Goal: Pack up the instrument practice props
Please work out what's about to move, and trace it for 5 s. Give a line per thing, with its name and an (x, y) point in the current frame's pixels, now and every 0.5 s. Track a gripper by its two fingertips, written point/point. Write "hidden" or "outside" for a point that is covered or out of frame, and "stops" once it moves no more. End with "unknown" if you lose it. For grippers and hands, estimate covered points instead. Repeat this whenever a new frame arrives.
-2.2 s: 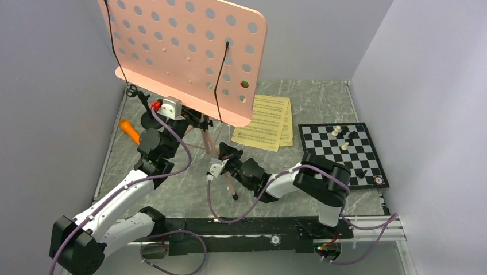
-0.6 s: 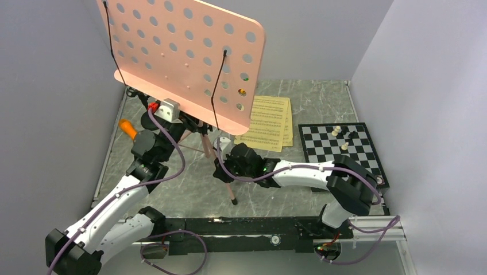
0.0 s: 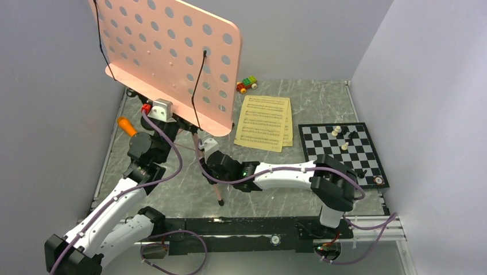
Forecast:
robot's left gripper: (187, 96)/(192, 98) (186, 95)/(200, 100) (190, 96)/(206, 102) (192, 96)/(200, 99) (194, 98)/(198, 99) (195, 99)/(199, 101) stops
robot's right gripper: (203, 173)/(206, 171) (203, 171)/(206, 169) (204, 172)/(208, 170) (204, 174)/(216, 166) (213, 168)/(230, 159) (222, 138)/(232, 134) (206, 132)/(211, 128) (204, 131)/(207, 128) (203, 131)/(204, 130) (204, 130)/(204, 129) (207, 133)/(216, 121)

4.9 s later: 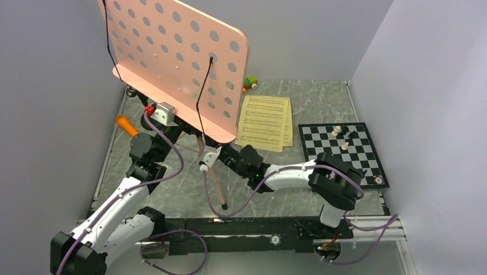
robot's right gripper: (204, 132)/(207, 126) (214, 130)/(229, 118) (208, 133)/(216, 140) (204, 125)/(208, 133) (202, 127)/(205, 131) (201, 128)/(204, 129) (200, 126)/(208, 129) (200, 130)/(204, 135) (199, 130)/(202, 134) (201, 131)/(204, 133) (203, 128)/(210, 128)

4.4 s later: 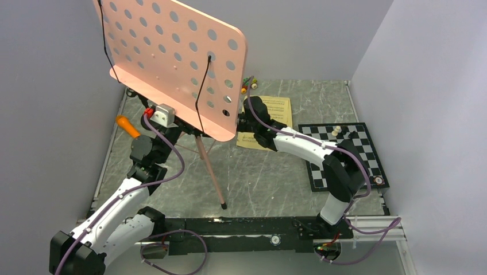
robot's right gripper: (200, 131)/(203, 133) (202, 130)/(208, 130) (202, 122)/(209, 125) (201, 125)/(204, 128) (200, 126)/(203, 127) (209, 128)/(213, 125) (202, 139)/(211, 126) (204, 132)/(207, 127) stops

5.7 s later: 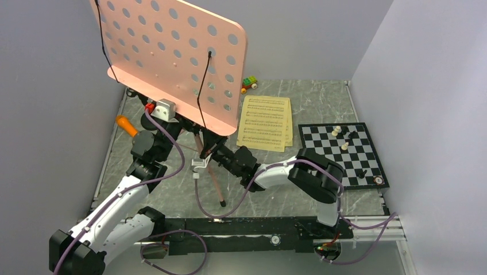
robot's right gripper: (201, 125)/(201, 125) (205, 132)/(208, 125) (222, 148)/(234, 136) (224, 123)/(237, 119) (207, 127)/(216, 132) (205, 124)/(209, 127) (203, 123)/(206, 126) (203, 125)/(205, 127) (204, 126)/(204, 126) (203, 127)/(203, 126) (205, 131)/(205, 131)

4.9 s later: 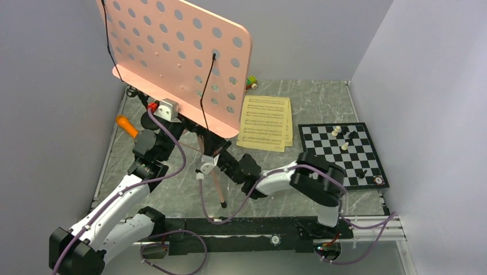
pink perforated music stand: (181, 71) (183, 71) (184, 71) (181, 74) (180, 74) (177, 76) (171, 78) (165, 80) (164, 71) stops
robot's left gripper: (197, 99)/(201, 101) (199, 100)/(204, 102) (198, 99)/(202, 101) (196, 101)/(200, 103) (195, 102)/(200, 104) (195, 103)/(200, 104) (192, 105)/(197, 106) (188, 108)/(194, 109) (182, 105)/(189, 104) (181, 108)/(188, 107) (180, 114)/(193, 112)
robot's right gripper: (203, 130)/(204, 130) (214, 139)/(229, 125) (221, 136)/(238, 128) (202, 127)/(211, 128) (204, 132)/(204, 132) (208, 132)/(218, 128) (222, 131)/(234, 124) (216, 124)/(230, 113) (217, 122)/(232, 112) (216, 121)/(231, 111) (209, 121)/(224, 109)

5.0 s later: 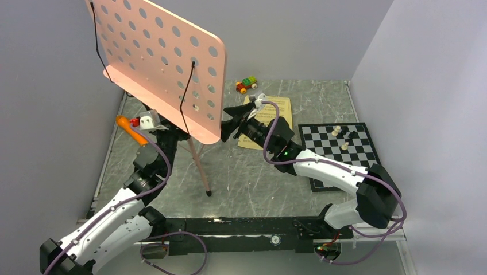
pink perforated music stand: (162, 74) (161, 75) (161, 75) (161, 75) (161, 75) (163, 76) (188, 75) (218, 75) (218, 77) (212, 76) (206, 77)
robot's left gripper: (180, 114)/(192, 112) (173, 141)/(191, 139) (162, 161)/(179, 154) (159, 162)/(177, 155) (158, 162)/(175, 155) (157, 163)/(175, 156) (153, 153)/(172, 148) (185, 133)/(206, 140) (202, 121)/(222, 133) (209, 121)/(226, 131) (214, 123)/(224, 130)
robot's right gripper: (209, 121)/(224, 109) (205, 117)/(220, 104) (180, 117)/(196, 103) (173, 110)/(191, 99) (170, 103)/(186, 94) (172, 101)/(174, 100) (187, 105)/(190, 102) (206, 104)/(208, 101) (207, 107)/(209, 103) (207, 107)/(209, 103) (206, 111)/(208, 107)

